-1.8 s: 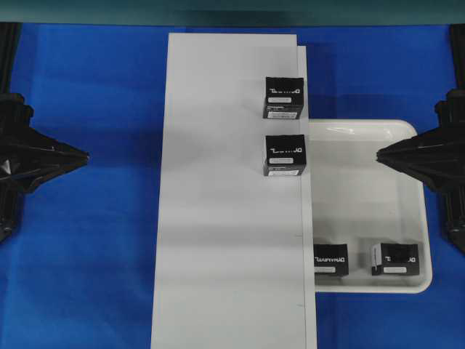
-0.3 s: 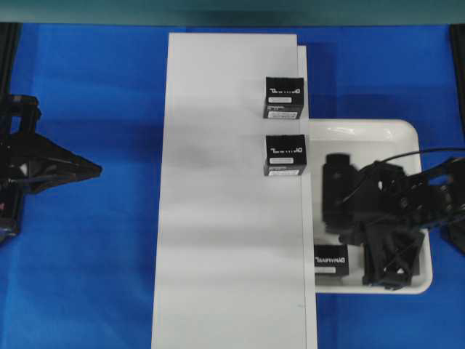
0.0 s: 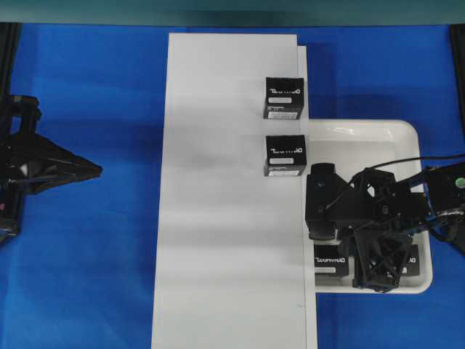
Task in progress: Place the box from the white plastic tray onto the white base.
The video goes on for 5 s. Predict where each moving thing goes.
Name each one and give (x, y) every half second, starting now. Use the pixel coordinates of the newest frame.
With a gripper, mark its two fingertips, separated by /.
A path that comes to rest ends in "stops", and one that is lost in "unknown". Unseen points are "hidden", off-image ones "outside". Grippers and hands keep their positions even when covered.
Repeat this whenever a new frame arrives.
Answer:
black Dynamixel box: (329, 260) (329, 260) (329, 260) (329, 260) (331, 259) (338, 252) (348, 239) (332, 222) (307, 215) (290, 214) (285, 214)
robot's right gripper: (341, 255)/(341, 239) (338, 277)/(337, 224) (335, 284)/(333, 232) (332, 287)/(330, 237) (327, 290)/(326, 241) (330, 280)/(329, 251) (348, 259)/(348, 227) (339, 239)/(340, 204) (302, 234)/(302, 199) (286, 233)/(285, 200) (282, 234)/(281, 202)

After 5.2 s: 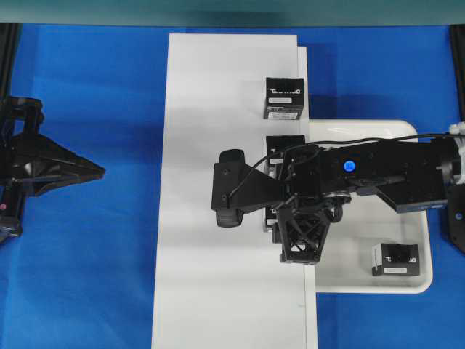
robot's left gripper: (98, 176)/(98, 176) (98, 176)/(98, 176) (98, 176)/(98, 176) (97, 176)/(97, 176) (97, 176)/(97, 176) (97, 177)/(97, 177) (96, 182)/(96, 182) (96, 182)/(96, 182) (89, 179)/(89, 179) (83, 177)/(83, 177) (83, 178)/(83, 178)
robot's right gripper: (282, 235)/(282, 203) (282, 236)/(282, 205) (284, 237)/(283, 206) (287, 250)/(286, 197) (286, 249)/(284, 197) (277, 235)/(276, 176) (300, 216)/(298, 151) (358, 209)/(353, 143) (399, 204)/(391, 138) (411, 206)/(402, 140) (419, 201)/(410, 135)

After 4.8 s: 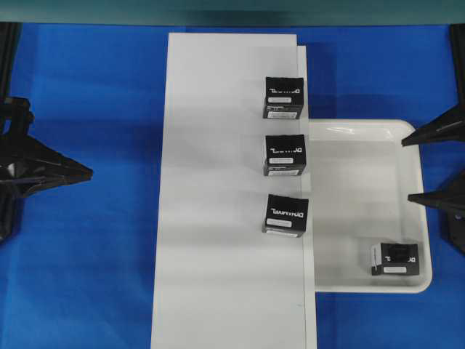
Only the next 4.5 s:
robot's left gripper: (83, 178)/(83, 178) (83, 178)/(83, 178) (82, 178)/(82, 178) (80, 178)/(80, 178) (79, 178)/(79, 178) (77, 178)/(77, 178) (67, 180)/(67, 180) (67, 184)/(67, 184) stops
robot's right gripper: (418, 203)/(408, 137) (418, 202)/(409, 137) (416, 200)/(408, 135) (414, 202)/(406, 137) (420, 201)/(412, 137) (419, 204)/(411, 142) (417, 205)/(410, 143) (418, 205)/(411, 143) (420, 208)/(413, 148) (422, 208)/(415, 148)

